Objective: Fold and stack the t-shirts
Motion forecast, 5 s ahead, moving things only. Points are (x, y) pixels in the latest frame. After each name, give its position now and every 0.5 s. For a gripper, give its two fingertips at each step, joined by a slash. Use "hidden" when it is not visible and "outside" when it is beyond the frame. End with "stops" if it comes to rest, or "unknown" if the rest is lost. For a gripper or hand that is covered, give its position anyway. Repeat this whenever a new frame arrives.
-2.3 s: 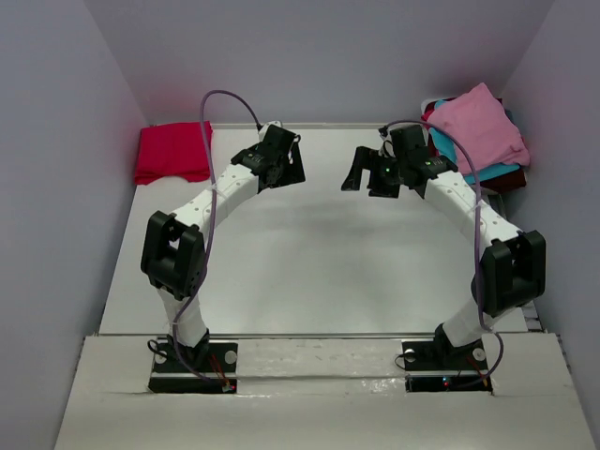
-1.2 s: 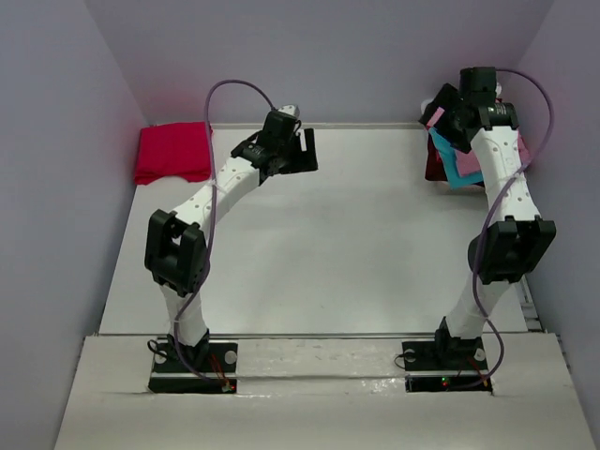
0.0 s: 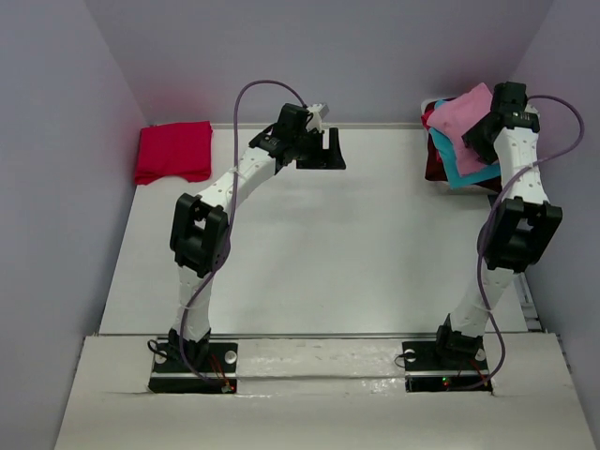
pink t-shirt: (480, 130) (471, 137) (437, 156) (384, 190) (357, 180) (344, 217) (355, 236) (358, 238) (358, 238) (357, 237) (354, 231)
robot's left gripper: (323, 166)/(345, 166) (322, 170)/(344, 170) (301, 171)/(326, 171) (252, 166)/(281, 160) (239, 174)/(268, 165) (237, 177)/(266, 168) (237, 182)/(266, 173) (241, 184)/(270, 176) stops
robot's right gripper: (473, 146)/(484, 158) (476, 151)/(476, 151) (401, 136)/(401, 136) (428, 114)/(428, 114) (374, 131)/(374, 131) (359, 140)/(359, 140) (327, 200)/(355, 198) (352, 256)/(378, 258) (357, 289)/(381, 292) (354, 287)/(369, 289) (352, 260)/(352, 260)

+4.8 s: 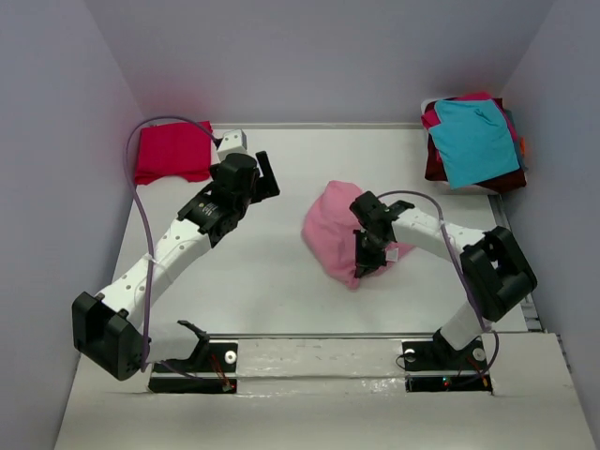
pink t-shirt: (355, 234) (357, 223) (361, 217) (362, 215) (374, 217) (385, 219) (388, 217) (394, 221) (369, 225) (347, 232) (335, 242)
robot's left gripper: (244, 186)/(272, 178) (248, 189)/(276, 182) (268, 212)/(294, 209) (296, 226)/(316, 225) (319, 231)/(337, 230) (328, 237)/(346, 236) (327, 236)/(345, 235) (342, 239)/(342, 239) (302, 212)/(302, 212) (252, 224)/(252, 224) (212, 233)/(212, 233)
robot's right gripper: (357, 276)/(357, 276) (340, 179)/(340, 179) (351, 154)/(351, 154) (366, 142)/(366, 142) (400, 139)/(400, 139) (410, 135)/(410, 135) (417, 131)/(417, 131) (431, 133)/(431, 133) (418, 159)/(418, 159) (419, 178)/(419, 178) (438, 191)/(438, 191)

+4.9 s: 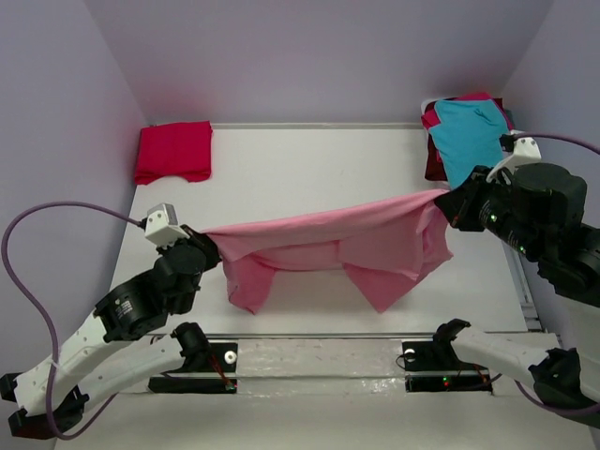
pink t-shirt: (336, 243) (330, 237) (319, 232) (320, 208) (321, 200) stops
robot's left gripper: (213, 233)/(213, 233) (216, 218)/(216, 218) (222, 196)/(222, 196) (244, 159)/(246, 157) (234, 167)/(259, 156) (242, 231)/(266, 224) (232, 256)/(254, 249) (226, 255)/(248, 249) (224, 241)/(243, 235) (229, 240)/(241, 236) (237, 238)/(237, 238)
robot's right gripper: (439, 193)/(439, 193) (413, 180)/(413, 180) (384, 178)/(384, 178) (380, 147)/(380, 147) (368, 152)/(395, 161) (347, 231)/(369, 235) (354, 261)/(375, 266) (350, 267)/(363, 269) (354, 274)/(366, 276) (355, 274)/(366, 276) (359, 277)/(359, 277)

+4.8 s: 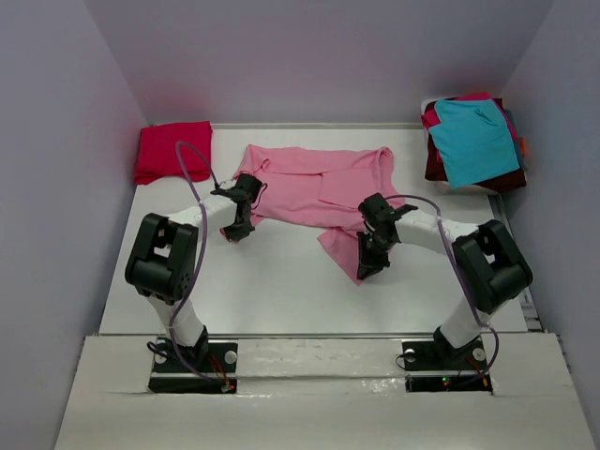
pink t-shirt: (322, 199) (322, 199) (322, 200) (322, 200) (324, 202) (323, 209) (322, 215) (322, 221) stops
robot's left gripper: (237, 238)/(237, 238) (238, 234)/(238, 234) (238, 235)/(238, 235) (239, 235)/(239, 235) (234, 228)/(234, 228) (214, 229)/(214, 229) (204, 235)/(204, 235) (205, 247)/(214, 243) (207, 236)/(223, 229) (233, 204)/(243, 201) (242, 193)/(251, 191)
robot's right gripper: (359, 276)/(361, 276) (358, 278)/(368, 279) (356, 281)/(372, 279) (370, 281)/(370, 281) (381, 276)/(381, 276) (406, 263)/(406, 263) (416, 263)/(416, 263) (408, 271)/(421, 274) (395, 266)/(413, 270) (377, 209)/(389, 212) (389, 219)/(400, 223)

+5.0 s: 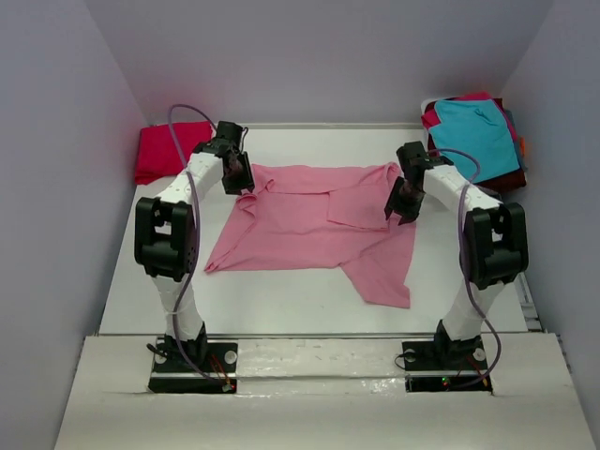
robot's left gripper: (242, 193)/(251, 191) (243, 195)/(252, 193) (242, 195)/(252, 193) (244, 195)/(250, 193) (249, 197)/(255, 196) (243, 202)/(252, 201) (242, 197)/(252, 195) (237, 187)/(251, 185) (237, 187)/(251, 185) (235, 186)/(249, 184) (237, 221)/(249, 221)
robot's right gripper: (389, 219)/(400, 223) (382, 228)/(392, 233) (382, 229)/(385, 231) (383, 221)/(383, 221) (386, 187)/(386, 187) (389, 172)/(389, 172) (391, 174)/(391, 174) (391, 174)/(391, 174) (392, 175)/(392, 175) (391, 179)/(391, 179) (389, 181)/(389, 181)

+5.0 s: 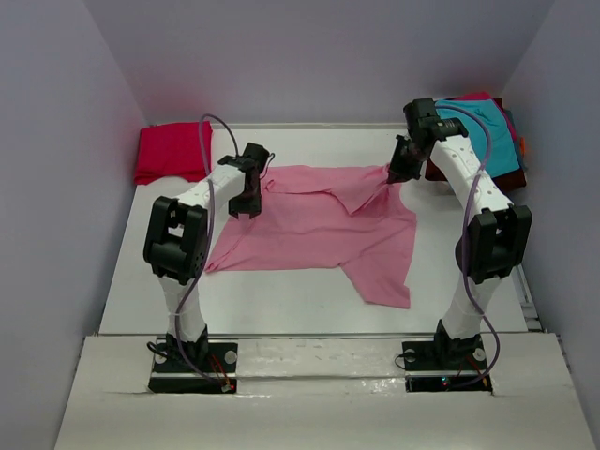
pink t-shirt: (322, 225) (322, 225) (322, 225) (322, 225) (322, 225) (322, 225) (320, 221) (320, 221) (316, 217) (313, 213) (310, 212)
robot's left gripper: (239, 217)/(251, 217) (244, 207)/(255, 208) (244, 208)/(255, 208) (244, 206)/(255, 206) (249, 206)/(249, 206) (246, 195)/(246, 195) (235, 156)/(235, 156) (229, 162)/(229, 162) (231, 147)/(231, 147) (226, 133)/(226, 133) (219, 139)/(219, 139)
robot's right gripper: (389, 182)/(389, 182) (388, 182)/(388, 182) (388, 182)/(388, 182) (388, 182)/(388, 182) (388, 183)/(388, 183) (389, 179)/(389, 179) (390, 146)/(390, 146) (392, 146)/(392, 146) (394, 130)/(394, 130) (396, 114)/(396, 114) (392, 122)/(392, 122)

